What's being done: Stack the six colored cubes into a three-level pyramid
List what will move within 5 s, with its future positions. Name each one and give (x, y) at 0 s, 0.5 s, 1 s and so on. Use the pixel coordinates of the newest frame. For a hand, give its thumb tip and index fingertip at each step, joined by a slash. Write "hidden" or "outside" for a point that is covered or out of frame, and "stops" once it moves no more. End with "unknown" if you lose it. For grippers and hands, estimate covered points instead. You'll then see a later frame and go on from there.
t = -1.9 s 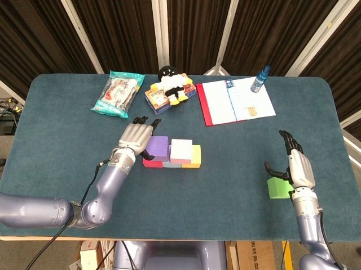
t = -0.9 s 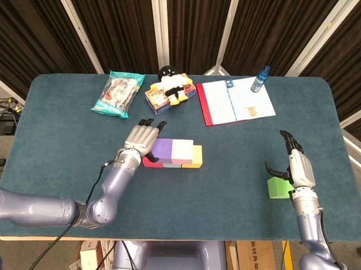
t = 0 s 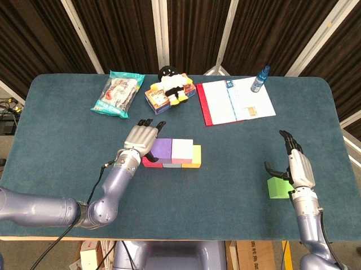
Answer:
left robot hand: (158, 159)/(165, 122) (159, 159)/(166, 121) (159, 158)/(167, 122) (160, 159)/(168, 123) (157, 161)/(166, 123) (153, 159)/(161, 120) (146, 154)/(155, 116) (144, 152)/(153, 115) (148, 153)/(157, 116) (151, 153)/(161, 117) (152, 153)/(162, 117)

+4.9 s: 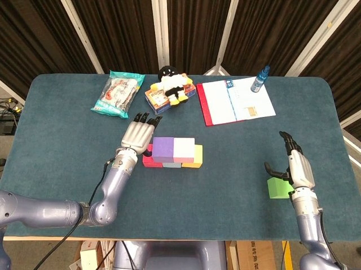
left robot hand: (152, 152)/(162, 116) (151, 153)/(160, 117) (148, 151)/(156, 114) (131, 150)/(134, 109) (95, 159)/(91, 116) (81, 164)/(73, 119) (78, 167)/(68, 121) (78, 165)/(68, 121) (78, 165)/(67, 120) (78, 165)/(67, 120) (80, 166)/(70, 121)
right robot hand: (265, 163)/(280, 132) (265, 163)/(279, 132) (265, 164)/(279, 133) (266, 165)/(278, 134) (267, 172)/(278, 137) (274, 188)/(278, 152) (279, 195)/(279, 161) (279, 196)/(279, 164) (281, 195)/(283, 161) (283, 200)/(283, 166) (278, 195)/(280, 161)

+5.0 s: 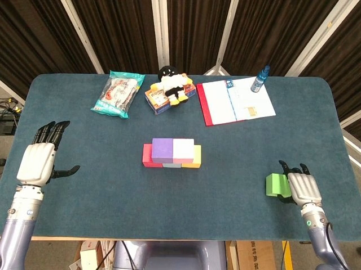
green cube: (279, 185) (265, 163) (222, 142) (196, 136) (185, 137) (179, 140) (175, 143) stops
left robot hand: (80, 166)/(70, 121) (79, 166)/(70, 121) (78, 166)/(68, 121) (75, 164)/(63, 119) (74, 163)/(62, 117) (72, 161)/(59, 116) stops
right robot hand: (278, 195)/(280, 161) (265, 175)/(266, 137) (223, 154)/(220, 113) (195, 148)/(193, 107) (182, 148)/(183, 108) (175, 151)/(178, 111) (172, 154)/(174, 115) stops

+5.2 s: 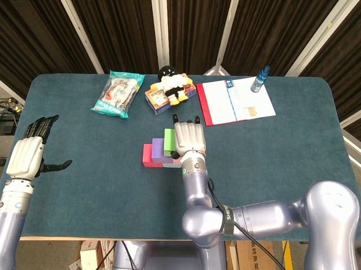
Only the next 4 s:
left robot hand: (72, 160)/(59, 116) (72, 161)/(59, 116) (72, 161)/(59, 116) (72, 161)/(59, 116) (71, 160)/(58, 116) (72, 160)/(58, 116) (67, 164)/(53, 120) (54, 179)/(39, 138) (38, 191)/(22, 151)
right robot hand: (171, 152)/(174, 114) (171, 154)/(173, 116) (170, 154)/(172, 117) (169, 156)/(170, 119) (167, 157)/(167, 119) (184, 155)/(184, 115) (239, 160)/(246, 121) (273, 186)/(282, 150) (284, 202)/(291, 167)

